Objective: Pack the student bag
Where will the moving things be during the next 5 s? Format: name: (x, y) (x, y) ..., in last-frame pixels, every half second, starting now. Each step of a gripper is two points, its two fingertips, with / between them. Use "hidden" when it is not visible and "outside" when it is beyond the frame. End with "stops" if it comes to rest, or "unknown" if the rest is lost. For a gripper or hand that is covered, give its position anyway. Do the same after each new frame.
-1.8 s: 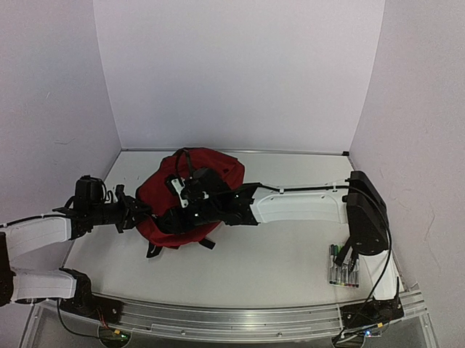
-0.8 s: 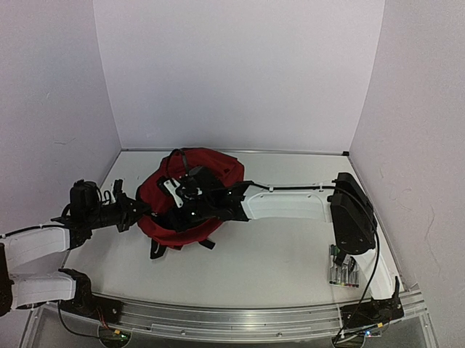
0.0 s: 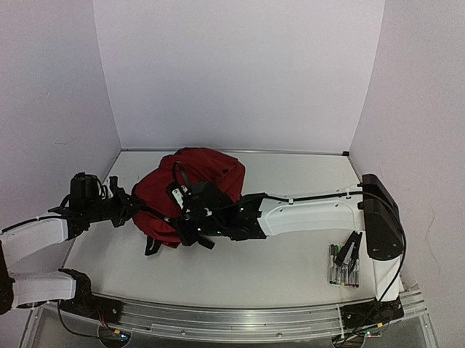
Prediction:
red backpack: (187, 195) (183, 192) (180, 189) (179, 190) (179, 190) (179, 190) (179, 189) (178, 189) (177, 193) (181, 194) (188, 194)
left gripper: (145, 206)/(145, 204) (134, 193)/(134, 191) (128, 182)/(128, 180) (137, 179)/(137, 176) (174, 209)/(175, 206) (175, 215)/(177, 212) (174, 218)/(175, 215) (167, 212)/(168, 210) (159, 210)/(160, 207) (158, 204)/(158, 201) (163, 195)/(160, 191)
right gripper: (171, 223)/(172, 220) (191, 214)/(192, 211) (196, 207)/(196, 204) (193, 210)/(194, 207) (193, 210)/(194, 207) (196, 208)/(196, 205) (198, 205)/(199, 203) (213, 192)/(214, 189) (222, 181)/(222, 178) (229, 180)/(230, 177) (236, 190)/(237, 186)

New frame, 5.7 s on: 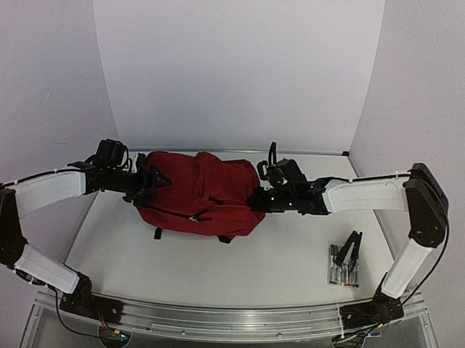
red backpack: (200, 194) (206, 201) (211, 206) (211, 206) (211, 206) (212, 206) (212, 206) (211, 206) (211, 206) (209, 208) (207, 209)
left gripper: (171, 183)/(164, 176) (169, 171)/(166, 167) (163, 184)/(167, 176) (159, 216)/(169, 200) (168, 216)/(176, 204) (176, 214)/(179, 208) (178, 211)/(178, 209) (175, 211)/(176, 208) (170, 210)/(171, 208) (164, 212)/(165, 209) (163, 213)/(164, 211)
right gripper: (247, 203)/(248, 199) (228, 203)/(229, 199) (205, 211)/(206, 207) (186, 224)/(187, 219) (188, 220)/(189, 215) (191, 217)/(192, 213) (189, 214)/(190, 210) (203, 201)/(204, 198) (228, 186)/(229, 183) (246, 178)/(247, 175) (257, 181)/(257, 177)

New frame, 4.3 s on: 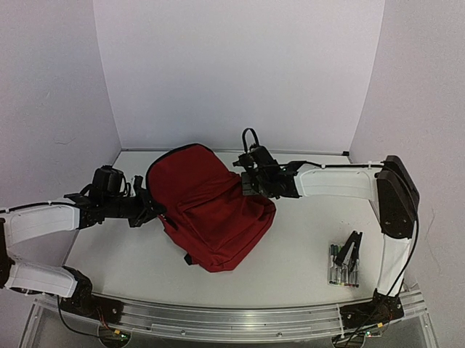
red backpack: (209, 207) (207, 209) (207, 209) (205, 210) (201, 213) stops
left gripper: (165, 211)/(166, 209) (163, 213)/(164, 211) (163, 213)/(164, 211) (173, 219)/(174, 217) (192, 232)/(194, 229) (204, 214)/(205, 211) (214, 198)/(216, 195) (200, 197)/(202, 194) (186, 199)/(188, 197) (190, 195)/(192, 193) (199, 189)/(200, 186)
right gripper: (241, 179)/(243, 176) (255, 175)/(256, 172) (256, 203)/(254, 196) (252, 209)/(250, 201) (245, 187)/(245, 183) (249, 171)/(250, 168) (259, 169)/(260, 166) (258, 171)/(258, 168) (221, 183)/(222, 179) (212, 192)/(213, 189) (212, 198)/(214, 196)

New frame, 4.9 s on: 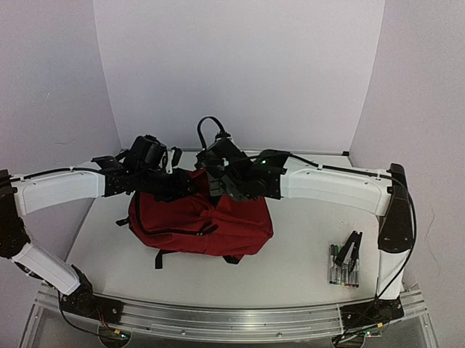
black stapler: (349, 250) (349, 250) (349, 250) (349, 250) (349, 250) (349, 250) (349, 250) (349, 250) (340, 235) (323, 207) (265, 185)
left gripper: (198, 191)/(198, 188) (209, 179)/(209, 176) (214, 194)/(214, 191) (209, 197)/(210, 194) (205, 192)/(205, 189) (192, 186)/(191, 183) (184, 185)/(183, 183) (185, 187)/(184, 184) (189, 184)/(188, 181) (199, 180)/(197, 176) (225, 171)/(224, 168)
right gripper: (211, 199)/(213, 196) (217, 197)/(218, 194) (219, 197)/(220, 194) (223, 194)/(225, 192) (231, 182)/(232, 178) (281, 186)/(284, 183) (330, 205)/(340, 211) (341, 224)/(355, 236) (333, 214)/(342, 220) (316, 183)/(319, 181) (255, 156)/(258, 153)

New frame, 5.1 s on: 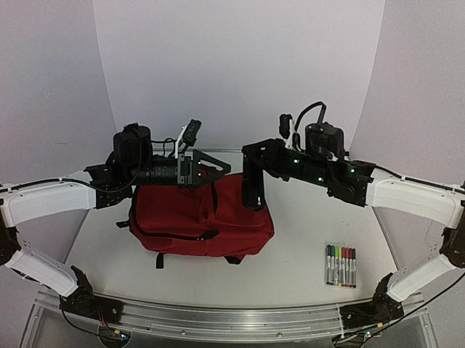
black stapler: (253, 181) (229, 155) (224, 158) (199, 167) (180, 185) (177, 195) (185, 199) (196, 204) (203, 201) (210, 197) (215, 194)
left gripper: (231, 170)/(230, 167) (230, 170)/(230, 166) (230, 173)/(230, 170) (209, 177)/(208, 174) (191, 190)/(191, 187) (186, 200)/(187, 196) (194, 204)/(195, 200) (206, 209)/(208, 204) (214, 206)/(215, 202) (221, 203)/(222, 198) (226, 199)/(228, 195)
right gripper: (242, 151)/(244, 148) (222, 120)/(224, 117) (215, 123)/(217, 120) (236, 118)/(239, 114) (225, 158)/(227, 154) (211, 198)/(212, 193) (210, 204)/(212, 200) (211, 202)/(213, 199) (214, 201)/(216, 198) (218, 200)/(220, 198) (221, 200)/(223, 197)

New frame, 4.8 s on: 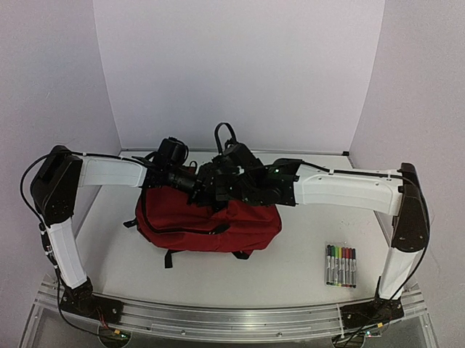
left gripper: (225, 200)/(227, 196) (229, 198)/(230, 193) (232, 195)/(233, 191) (236, 192)/(236, 189) (236, 193)/(237, 189) (239, 195)/(240, 190) (242, 197)/(242, 191) (230, 191)/(230, 184) (209, 183)/(206, 178) (198, 189)/(196, 185) (195, 188)/(194, 185)
right gripper: (221, 200)/(222, 197) (222, 199)/(223, 196) (223, 198)/(225, 195) (224, 197)/(226, 194) (225, 196)/(226, 193) (225, 196)/(227, 193) (226, 196)/(227, 193) (226, 194)/(228, 191) (234, 165)/(235, 162) (300, 196)/(306, 197) (314, 216)/(327, 223)

